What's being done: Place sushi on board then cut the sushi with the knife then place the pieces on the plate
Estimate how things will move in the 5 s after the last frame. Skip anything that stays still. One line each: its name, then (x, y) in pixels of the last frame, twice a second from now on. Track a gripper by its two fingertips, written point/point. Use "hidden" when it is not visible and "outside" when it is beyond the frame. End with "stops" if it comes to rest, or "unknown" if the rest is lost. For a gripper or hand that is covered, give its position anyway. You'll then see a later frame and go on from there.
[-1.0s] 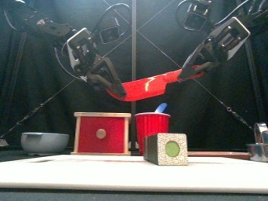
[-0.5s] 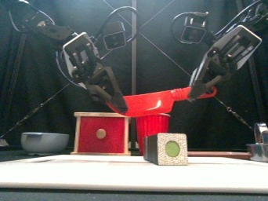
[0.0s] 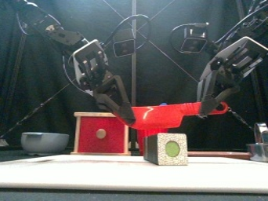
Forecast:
red plastic knife: (166, 116) (166, 120) (167, 124) (165, 134) (164, 145) (162, 132) (167, 115) (168, 121) (169, 132) (170, 139) (171, 122)
left gripper: (133, 124)/(130, 121) (133, 128)/(130, 125) (132, 131)/(129, 128) (131, 141)/(128, 139) (129, 153)/(126, 150) (129, 141)/(127, 139) (131, 124)/(128, 121) (131, 130)/(128, 128) (130, 142)/(127, 139) (129, 148)/(127, 146) (130, 132)/(128, 129)
right gripper: (201, 115)/(200, 117) (201, 120)/(199, 121) (200, 126)/(199, 126) (199, 136)/(197, 135) (197, 147)/(195, 146) (193, 134)/(191, 133) (205, 115)/(203, 116) (206, 121)/(203, 122) (208, 135)/(205, 135) (210, 143)/(207, 143) (213, 123)/(210, 125)

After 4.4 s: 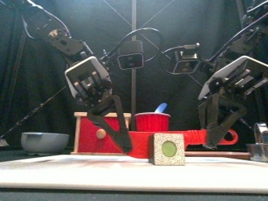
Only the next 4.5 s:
red plastic knife: (170, 143) (171, 125) (171, 108) (171, 106) (172, 115) (173, 126) (176, 137) (180, 132) (183, 100) (202, 79)
toy sushi roll piece: (167, 149) (168, 149) (168, 149) (168, 149) (168, 149) (168, 149) (171, 149) (174, 150) stops
left gripper: (129, 152)/(126, 149) (130, 135)/(128, 132) (131, 118)/(129, 116) (131, 116)/(128, 114) (130, 125)/(127, 123) (129, 136)/(126, 133) (126, 146)/(124, 143) (123, 143)/(122, 140) (122, 112)/(126, 111) (125, 82)/(130, 79)
right gripper: (210, 147)/(207, 146) (213, 127)/(210, 128) (216, 107)/(212, 110) (217, 105)/(214, 108) (218, 115)/(214, 117) (219, 128)/(216, 129) (226, 143)/(222, 143) (233, 139)/(228, 140) (240, 103)/(234, 106) (264, 82)/(256, 86)

